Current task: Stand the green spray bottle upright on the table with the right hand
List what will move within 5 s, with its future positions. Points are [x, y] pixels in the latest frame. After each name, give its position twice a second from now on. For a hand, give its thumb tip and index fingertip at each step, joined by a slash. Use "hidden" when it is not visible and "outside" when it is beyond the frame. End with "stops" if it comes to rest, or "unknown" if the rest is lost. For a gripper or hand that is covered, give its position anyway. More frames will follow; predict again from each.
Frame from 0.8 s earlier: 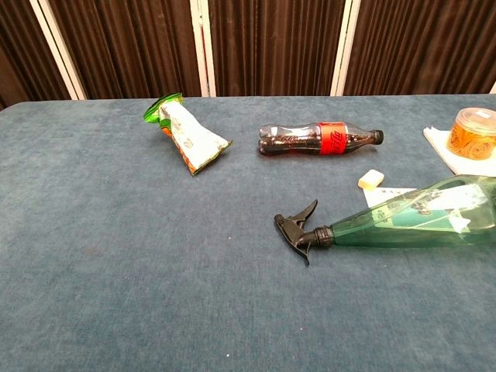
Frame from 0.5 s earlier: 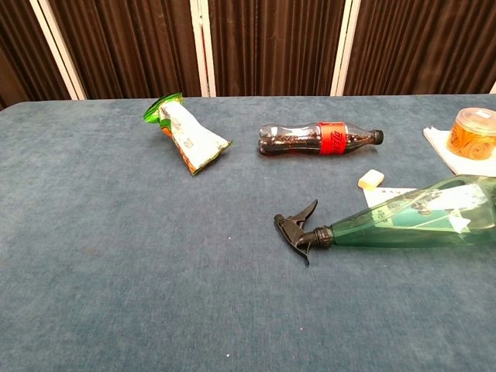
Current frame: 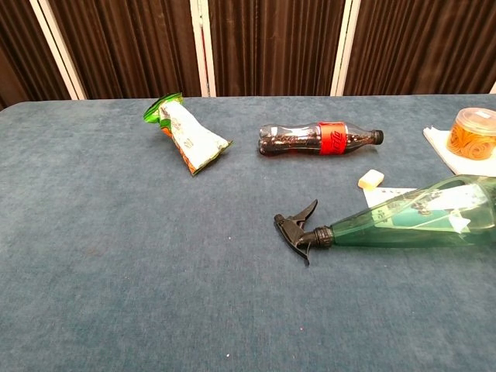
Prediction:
green spray bottle: [409, 219] [409, 219] [409, 219] [409, 219] [411, 214] [406, 202] [394, 146] [384, 103] [365, 136] [350, 161] [344, 161]
five-fingered robot hand: outside [494, 242]/[443, 168] [444, 250]/[395, 182] [403, 257]/[357, 195] [404, 247]/[371, 204] [398, 234]/[370, 189] [374, 167]/[372, 115] [359, 101]/[364, 56] [390, 53]/[363, 33] [394, 53]/[368, 17] [372, 98]/[354, 38]

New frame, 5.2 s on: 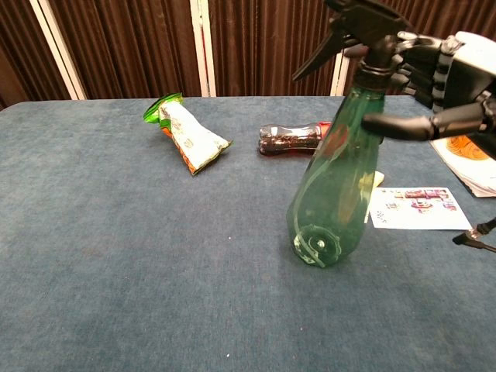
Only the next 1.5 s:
green spray bottle: [342, 159] [339, 158] [331, 156] [333, 156]
five-fingered robot hand: [363, 122]/[346, 52] [379, 124]/[370, 15] outside outside

